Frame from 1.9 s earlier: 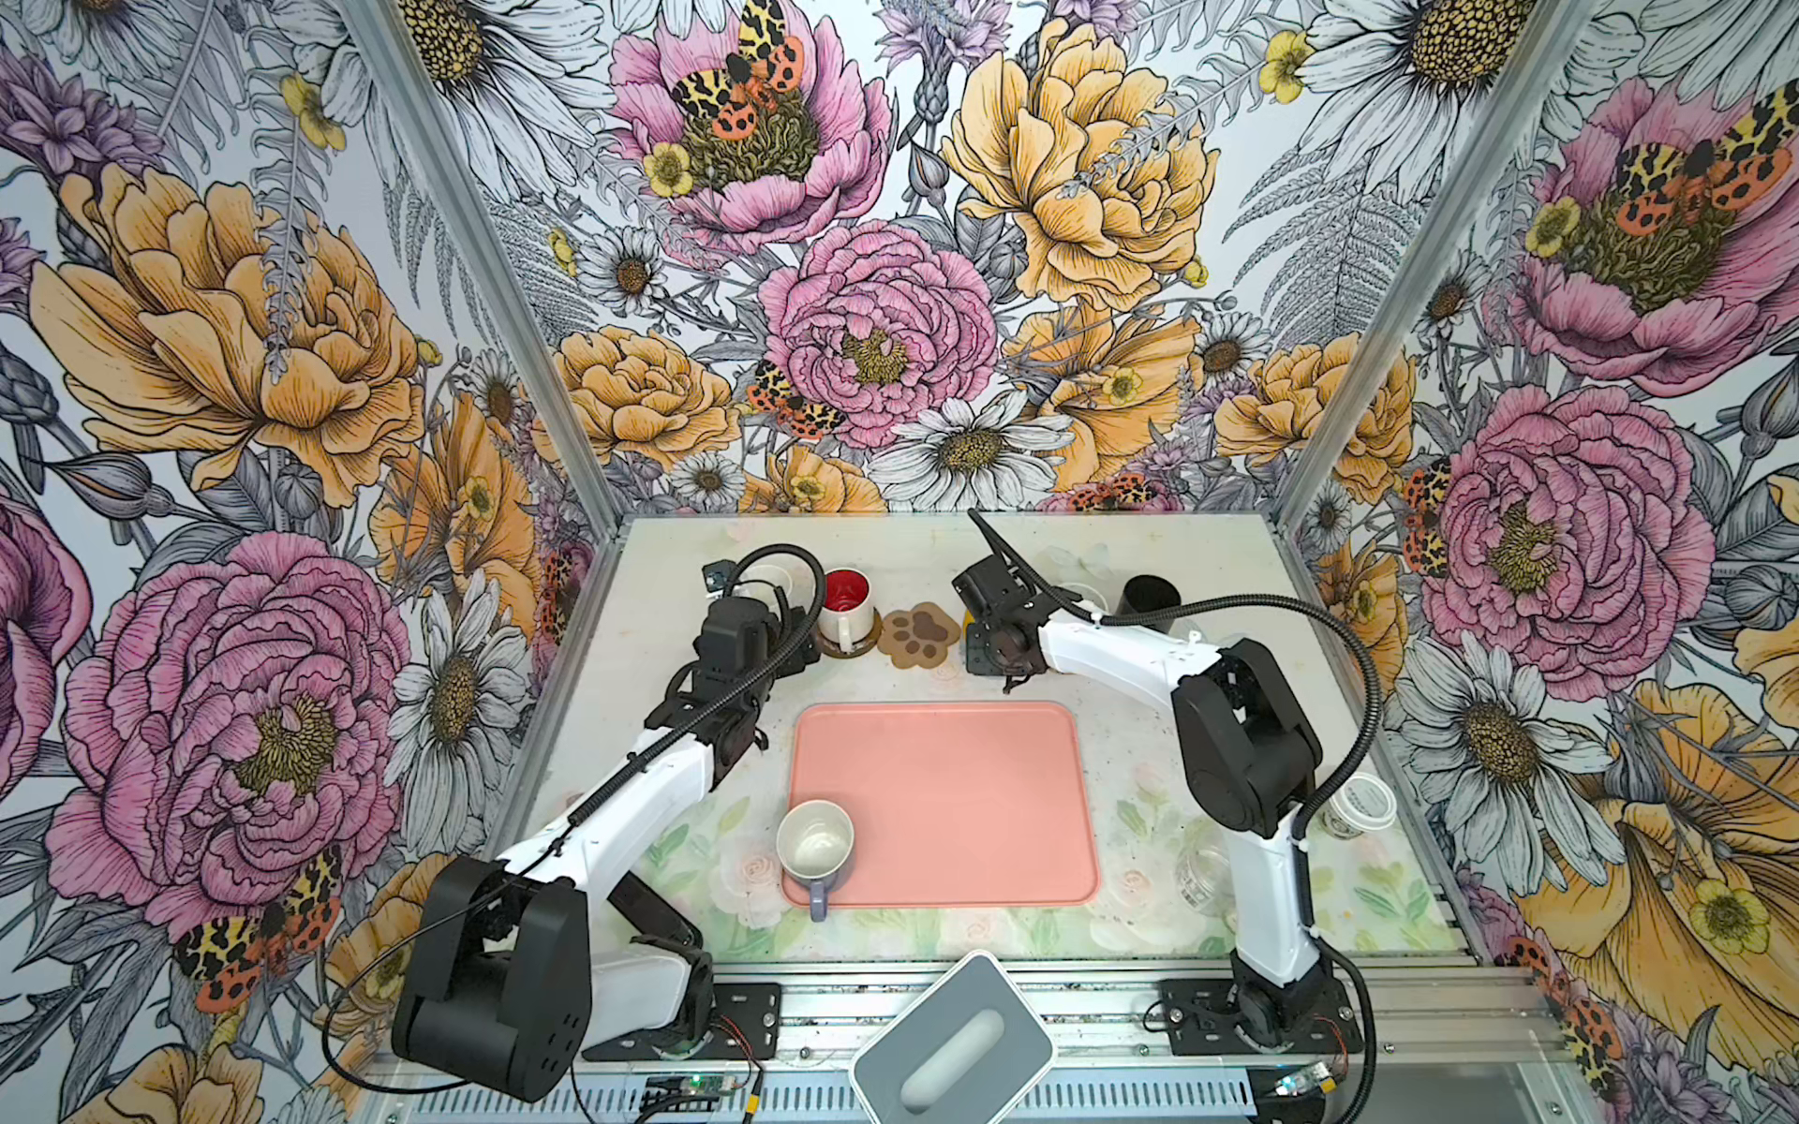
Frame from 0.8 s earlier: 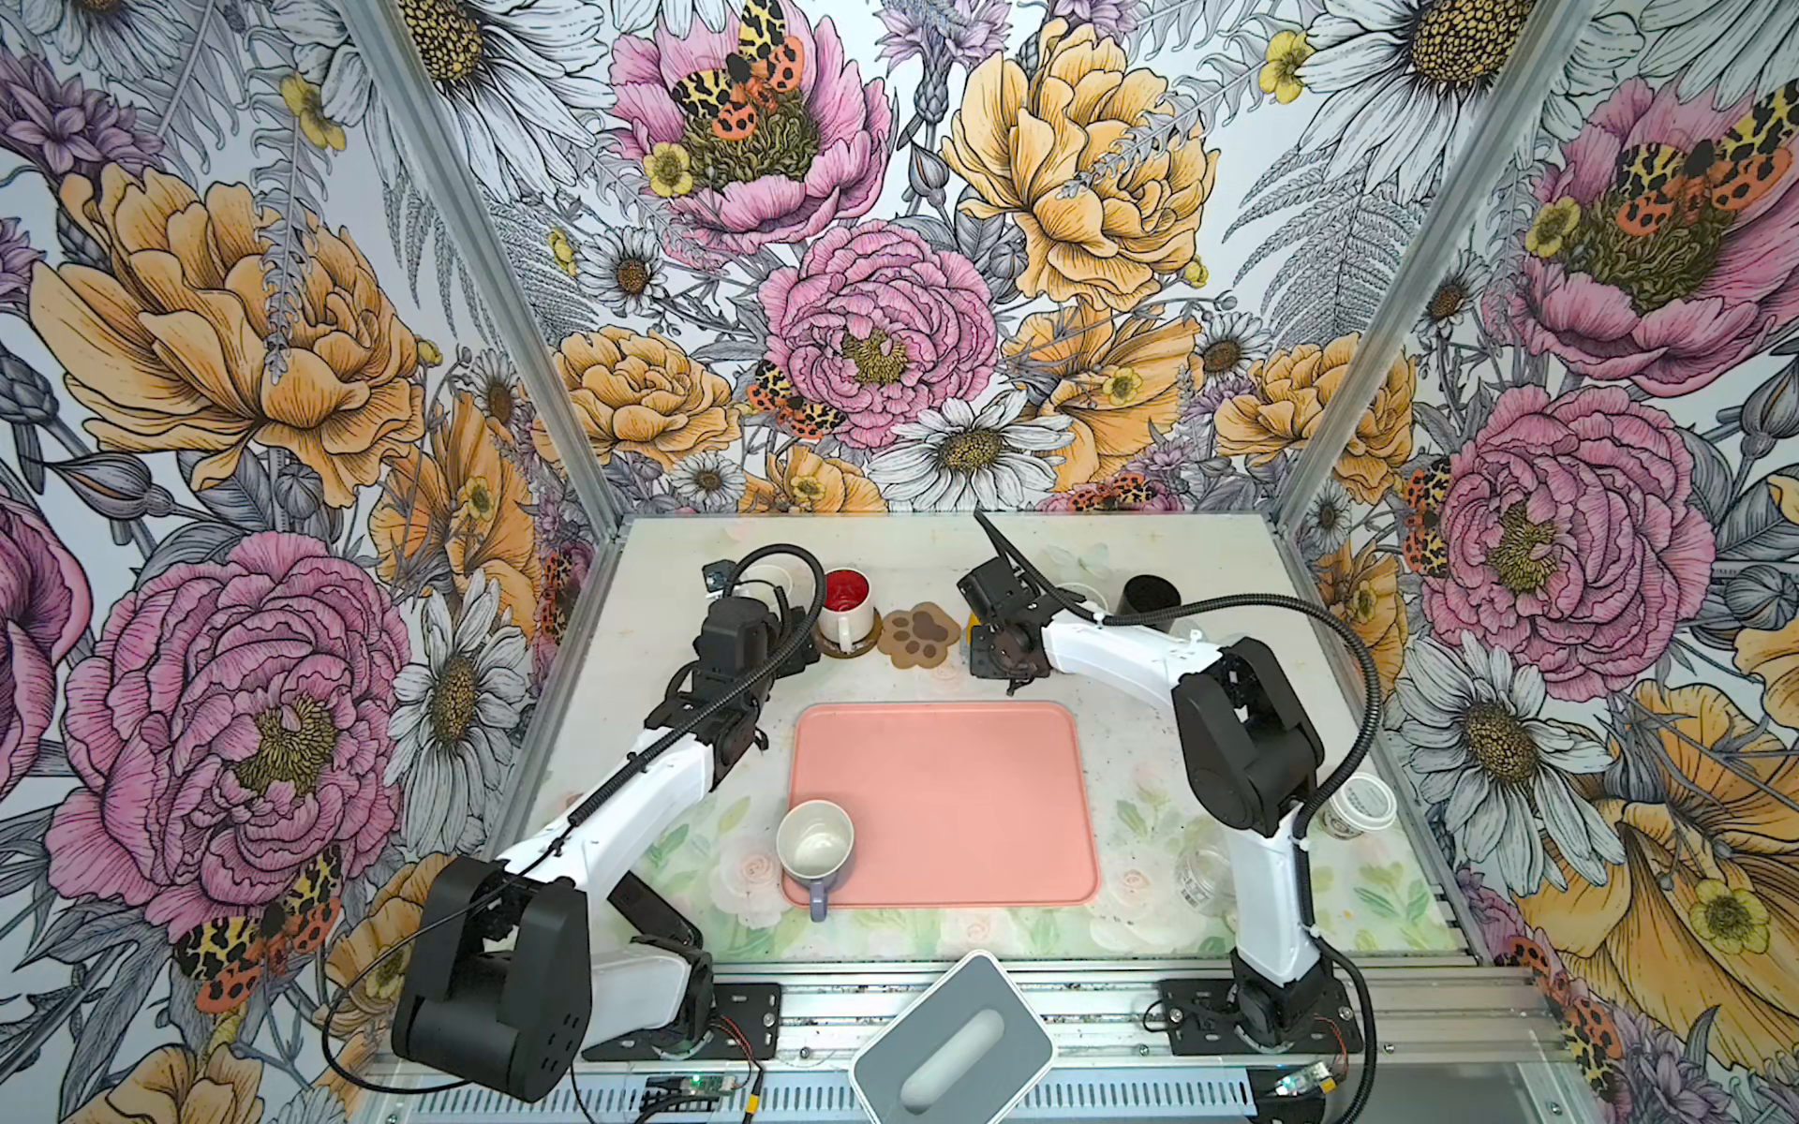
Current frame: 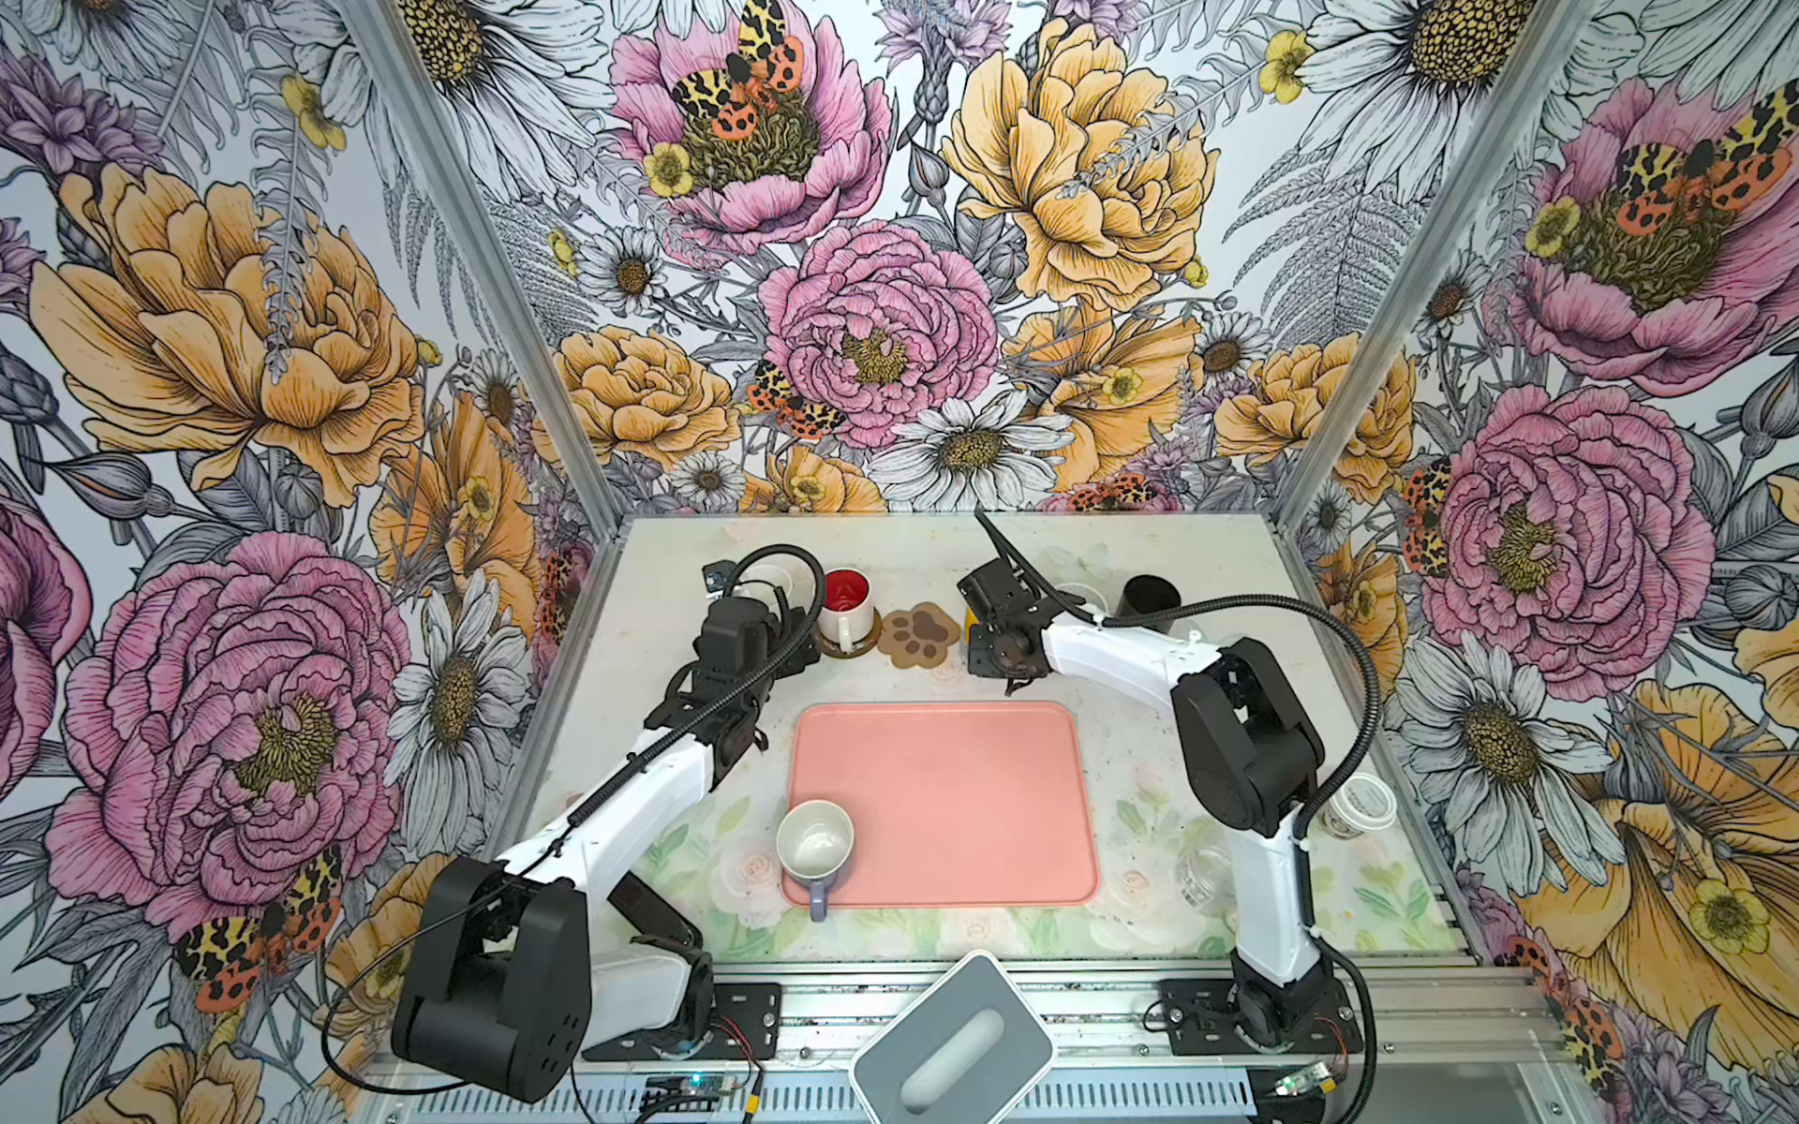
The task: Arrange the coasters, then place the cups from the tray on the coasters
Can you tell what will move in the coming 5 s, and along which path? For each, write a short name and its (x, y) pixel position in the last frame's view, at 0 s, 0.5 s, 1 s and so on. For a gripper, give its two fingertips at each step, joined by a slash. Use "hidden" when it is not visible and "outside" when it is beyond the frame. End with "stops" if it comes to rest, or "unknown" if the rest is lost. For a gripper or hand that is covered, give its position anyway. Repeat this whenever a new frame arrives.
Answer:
left gripper: (745, 618)/(807, 627) (742, 618)/(807, 627) (742, 618)/(807, 627) (746, 619)/(811, 627) (770, 635)/(833, 643) (802, 704)/(861, 713) (807, 767)/(866, 778) (801, 801)/(860, 812) (804, 815)/(857, 837) (829, 824)/(873, 856) (854, 829)/(892, 865)
right gripper: (973, 646)/(987, 613) (978, 647)/(996, 610) (994, 641)/(1016, 601) (1015, 642)/(1035, 600) (1027, 649)/(1050, 606) stops

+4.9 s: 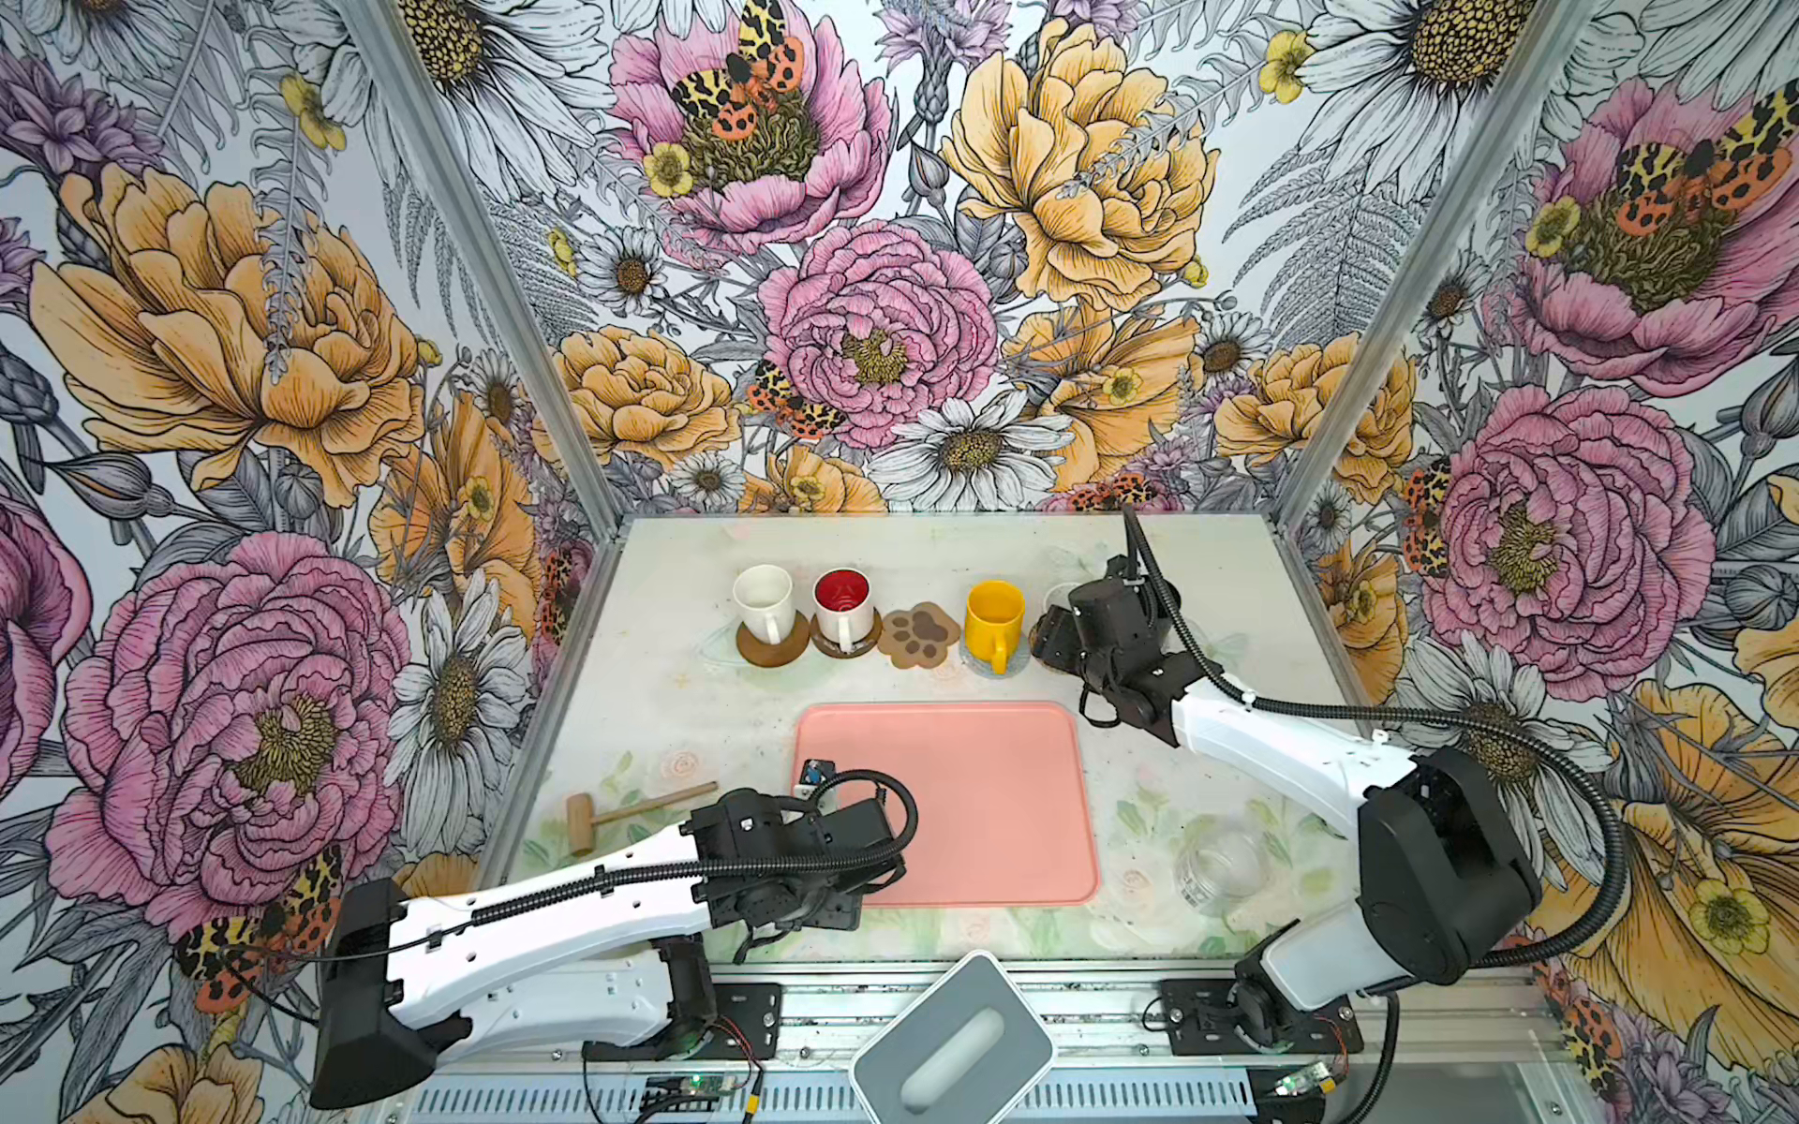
left gripper: (852, 829)/(891, 865) (862, 829)/(896, 865) (876, 832)/(905, 865) (888, 834)/(913, 865) (886, 829)/(910, 858) (887, 824)/(905, 847) (891, 823)/(902, 838) (891, 822)/(902, 836) (892, 815)/(903, 829) (896, 801)/(907, 815) (893, 788)/(904, 803)

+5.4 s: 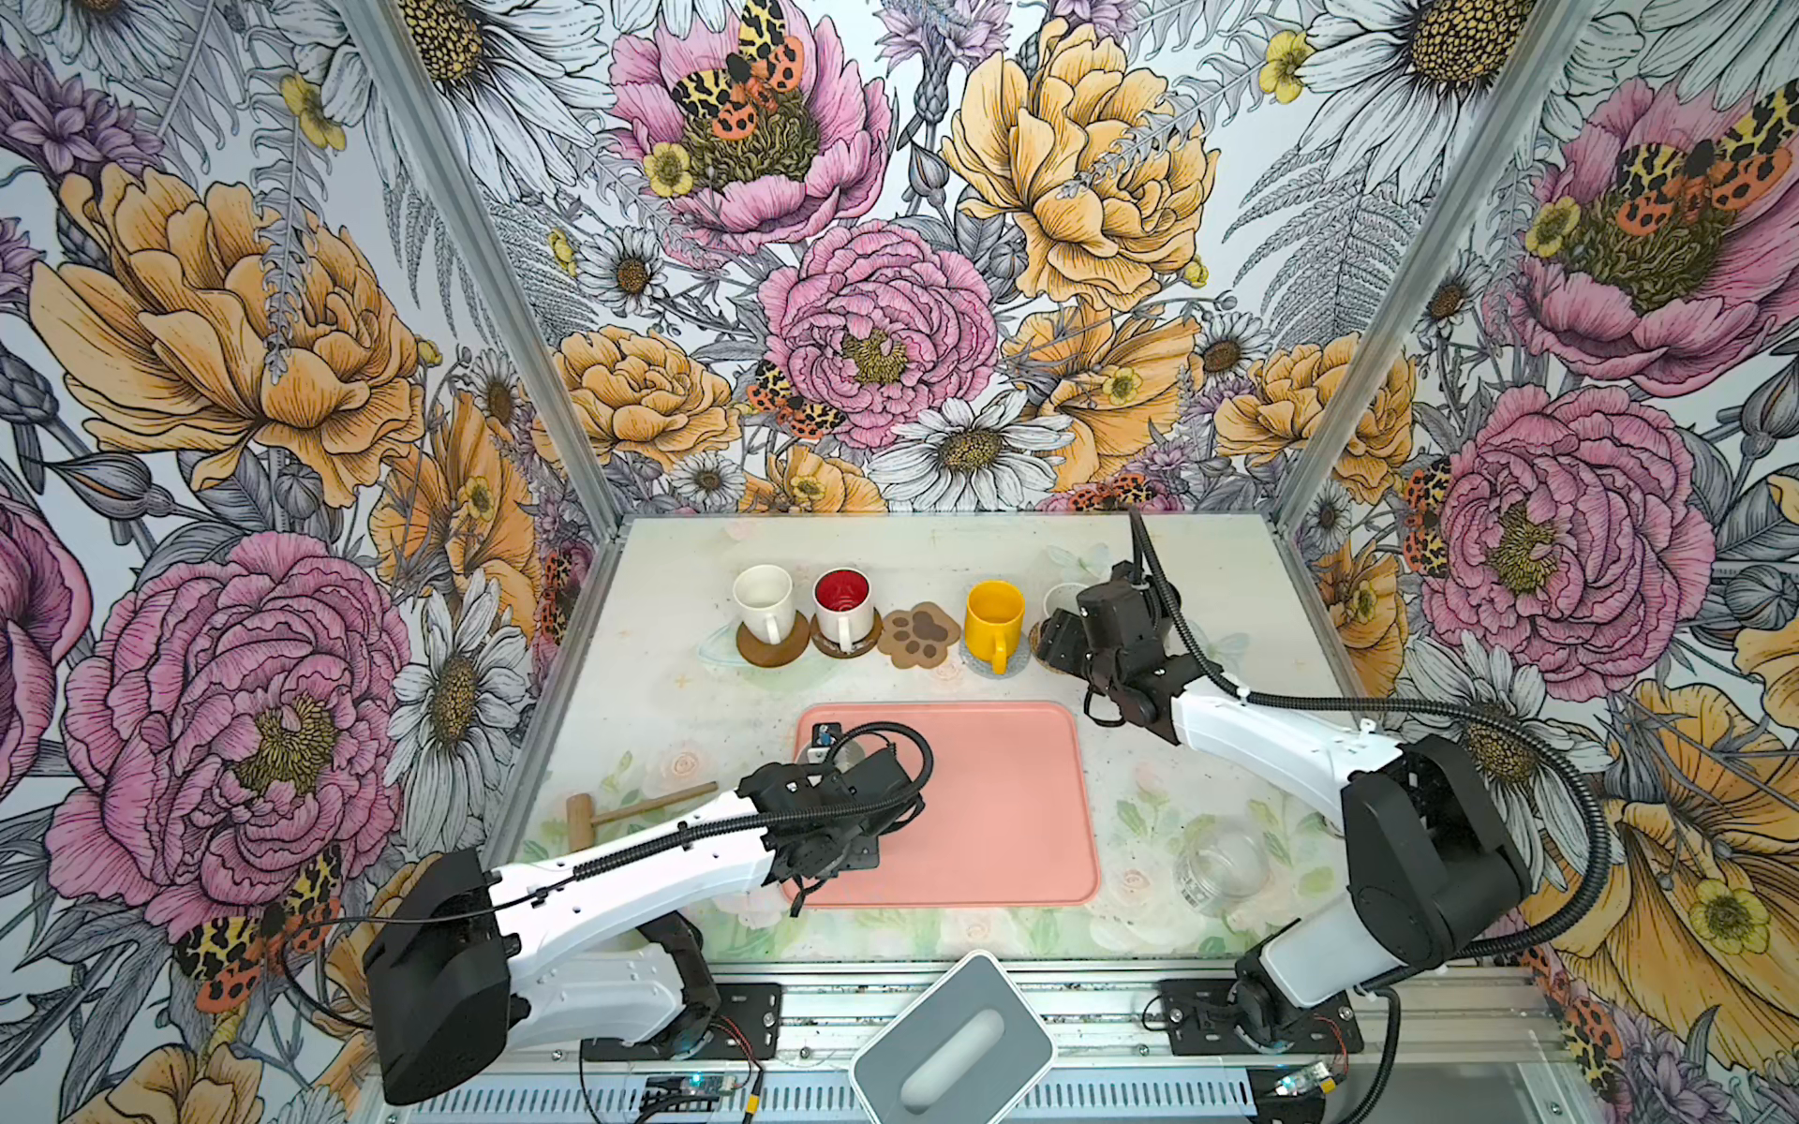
lavender mug with white interior: (869, 770) (874, 742) (885, 700) (899, 666) (911, 635) hidden hidden hidden hidden hidden hidden
left gripper: (888, 773)/(899, 787) (891, 745)/(902, 759) (899, 700)/(914, 711) (911, 666)/(925, 674) (920, 634)/(934, 642) (926, 616)/(940, 622) stops
right gripper: (1040, 652)/(1062, 610) (1043, 652)/(1065, 613) (1046, 655)/(1068, 613) (1051, 655)/(1074, 615) (1060, 658)/(1083, 616) (1069, 660)/(1094, 618) (1082, 662)/(1109, 620) stops

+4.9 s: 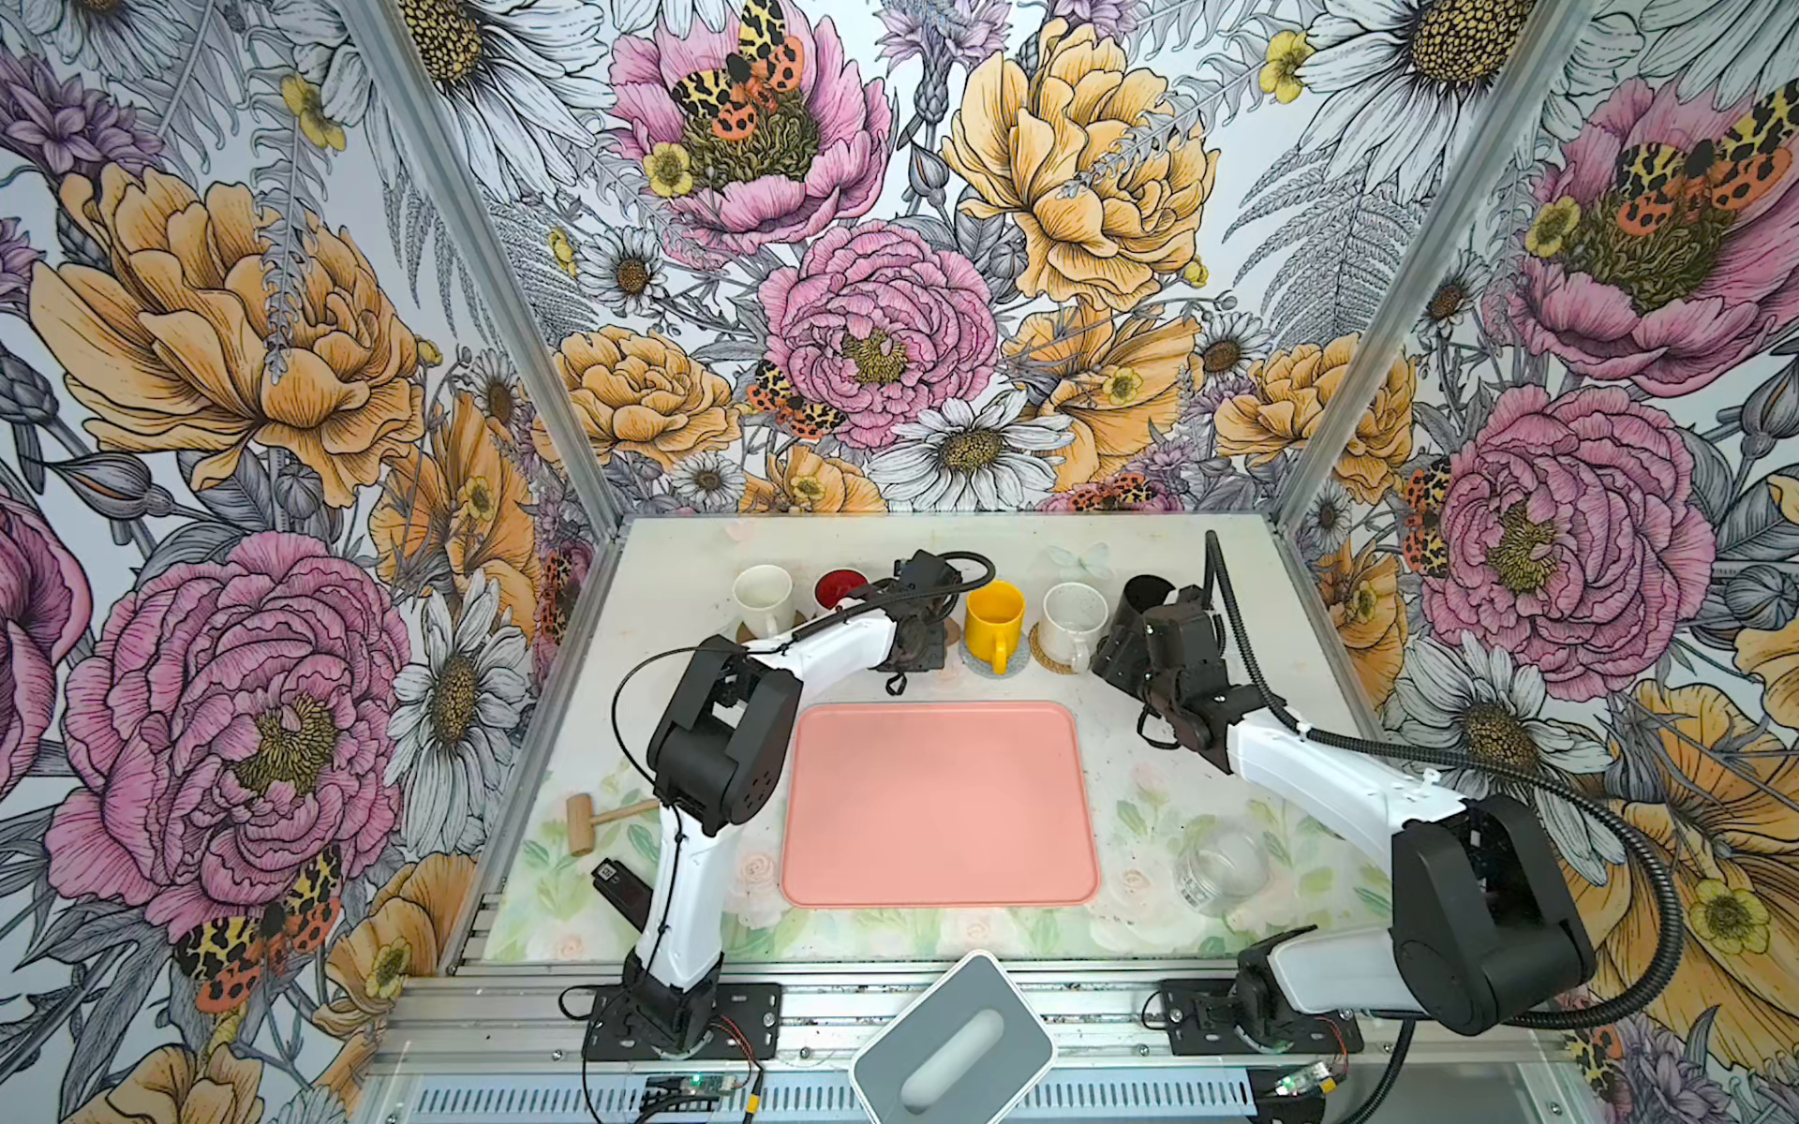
left gripper: (928, 607)/(947, 613) (917, 605)/(953, 614) (909, 597)/(956, 608) (893, 587)/(946, 599) (865, 585)/(922, 599) (796, 611)/(859, 623) (718, 639)/(808, 634) (641, 667)/(757, 646) (629, 679)/(739, 650) (633, 675)/(736, 650) (644, 669)/(744, 649)
right gripper: (1093, 666)/(1121, 621) (1095, 666)/(1125, 621) (1101, 666)/(1133, 621) (1111, 670)/(1148, 626) (1122, 678)/(1166, 636) (1131, 679)/(1183, 643) (1158, 673)/(1221, 657) (1184, 666)/(1260, 671) (1182, 681)/(1275, 687) stops

